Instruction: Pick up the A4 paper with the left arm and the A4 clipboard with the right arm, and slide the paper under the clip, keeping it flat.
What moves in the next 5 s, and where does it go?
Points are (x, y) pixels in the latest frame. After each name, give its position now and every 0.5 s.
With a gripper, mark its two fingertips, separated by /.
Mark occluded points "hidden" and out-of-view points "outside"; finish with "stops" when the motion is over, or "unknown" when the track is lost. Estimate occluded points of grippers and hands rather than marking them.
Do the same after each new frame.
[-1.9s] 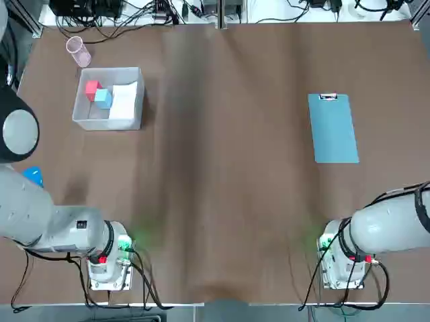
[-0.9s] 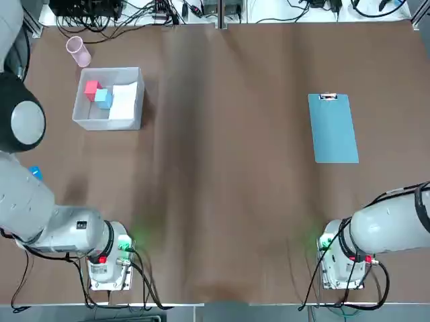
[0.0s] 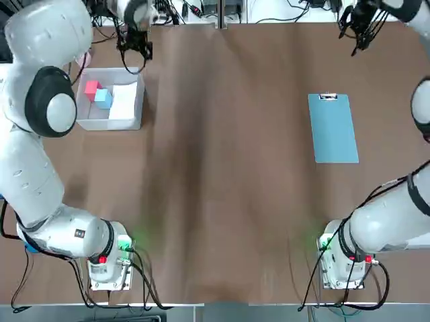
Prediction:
white paper sheet: (124, 101) (124, 101) (124, 101) (123, 101) (123, 97) (125, 83) (122, 71) (112, 64) (107, 61) (116, 57) (124, 41)
blue clipboard: (333, 127) (333, 127) (333, 127) (333, 127) (333, 127) (333, 126) (333, 125) (334, 125) (343, 107) (329, 88) (292, 86)
left gripper: (124, 62)/(145, 65) (128, 89)/(147, 95) (128, 90)/(142, 94) (130, 91)/(136, 92) (129, 83)/(132, 84) (124, 60)/(126, 60) (117, 43)/(120, 43) (108, 32)/(111, 33) (99, 26)/(102, 26) (101, 30)/(103, 29) (109, 18)/(112, 17)
right gripper: (339, 38)/(352, 56) (331, 57)/(337, 75) (331, 84)/(334, 94) (330, 96)/(332, 101) (329, 100)/(330, 102) (328, 99)/(330, 102) (329, 98)/(330, 100) (329, 97)/(331, 99) (329, 90)/(331, 92) (317, 69)/(318, 71) (280, 66)/(281, 68)

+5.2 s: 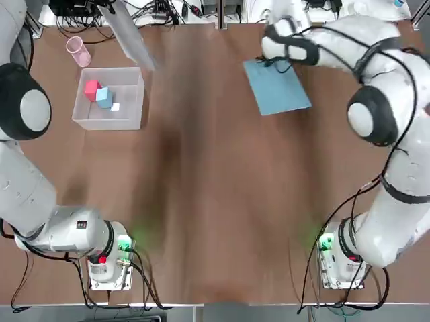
white paper sheet: (128, 34) (125, 33) (126, 33) (126, 33) (128, 34) (134, 36) (151, 39) (174, 50) (187, 66) (193, 78) (201, 77)
blue clipboard: (277, 86) (245, 105) (227, 118) (220, 123) (220, 121) stops
left gripper: (112, 13)/(115, 13) (111, 10)/(114, 9) (112, 10)/(114, 9) (112, 10)/(115, 10) (114, 12)/(117, 12) (120, 14)/(123, 13) (139, 18)/(142, 17) (167, 32)/(169, 32) (183, 52)/(186, 51) (191, 66)/(193, 66) (199, 65)/(201, 64)
right gripper: (265, 64)/(266, 66) (234, 80)/(236, 83) (220, 92)/(221, 94) (216, 96)/(217, 99) (216, 90)/(218, 96) (221, 77)/(227, 87) (252, 39)/(259, 52) (298, 13)/(310, 28) (326, 5)/(341, 18) (346, 1)/(361, 13) (348, 2)/(362, 14)

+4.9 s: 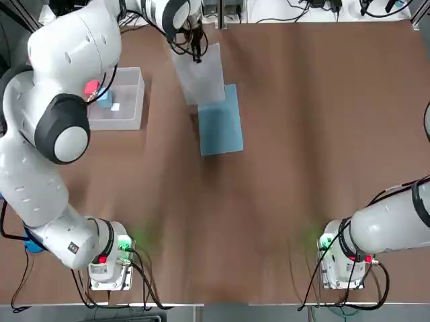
white paper sheet: (200, 75) (205, 83) (207, 82) (207, 74) (213, 84) (216, 97) (218, 109) (218, 113) (217, 116) (215, 111) (218, 109)
left gripper: (198, 62)/(200, 62) (204, 73)/(206, 73) (206, 74)/(209, 74) (206, 69)/(209, 69) (213, 86)/(216, 86) (217, 104)/(220, 104) (220, 121)/(222, 121) (220, 123)/(223, 123) (219, 125)/(222, 125) (218, 117)/(220, 117) (220, 115)/(223, 115)

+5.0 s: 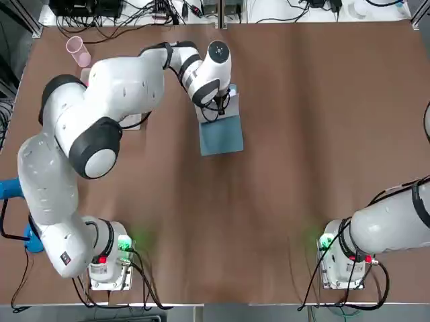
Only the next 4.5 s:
white paper sheet: (218, 109) (218, 108) (219, 114) (219, 119) (220, 125) stops
left gripper: (220, 115)/(223, 115) (220, 114)/(223, 114) (208, 94)/(211, 94) (196, 74)/(199, 74) (184, 54)/(187, 54) (151, 41)/(157, 44) (125, 48)/(141, 30) outside outside outside

